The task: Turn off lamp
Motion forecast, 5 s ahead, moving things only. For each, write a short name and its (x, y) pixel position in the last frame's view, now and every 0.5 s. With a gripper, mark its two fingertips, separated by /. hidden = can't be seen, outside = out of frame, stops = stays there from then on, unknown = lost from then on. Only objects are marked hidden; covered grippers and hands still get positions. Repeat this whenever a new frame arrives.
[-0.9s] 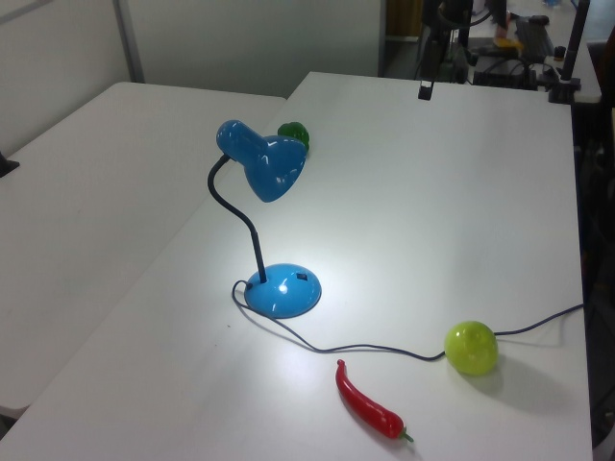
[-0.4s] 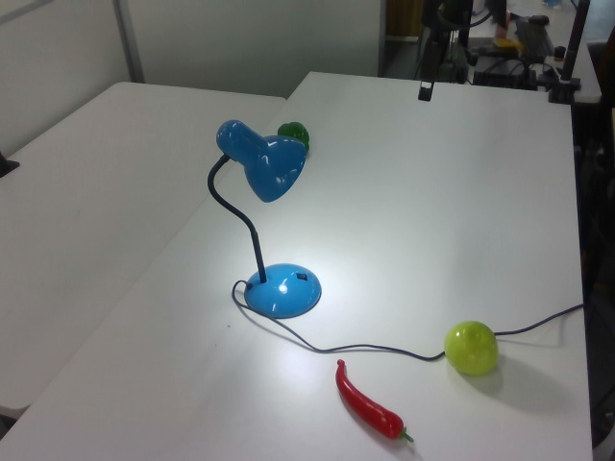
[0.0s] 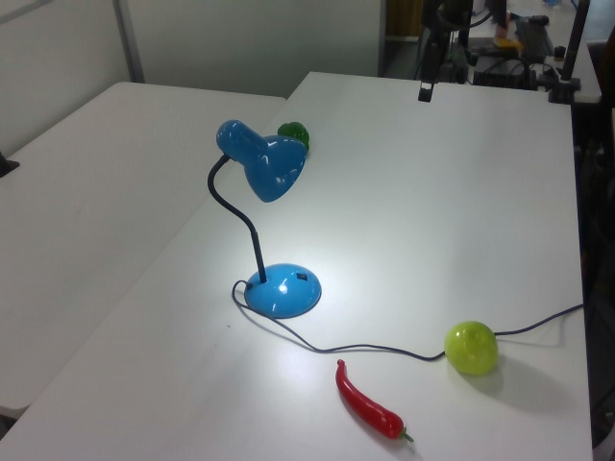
gripper: (435, 84)/(426, 101) (432, 94)/(427, 104) (427, 108)/(427, 108) (409, 133)/(409, 134) (374, 175)/(374, 175) (345, 196)/(345, 196) (323, 223)/(323, 223) (313, 246)/(313, 246) (309, 260)/(309, 260) (308, 266)/(308, 267) (309, 276)/(309, 277)

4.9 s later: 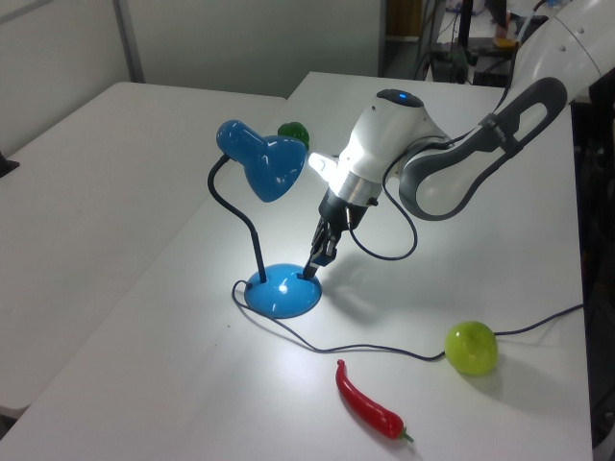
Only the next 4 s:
gripper: (308, 274)/(308, 274) (308, 277)/(308, 277) (308, 277)/(308, 278) (310, 279)/(310, 280) (330, 278)/(330, 278) (383, 216)/(384, 231) (435, 135)/(433, 155) (462, 85)/(447, 100) (446, 76)/(437, 91)

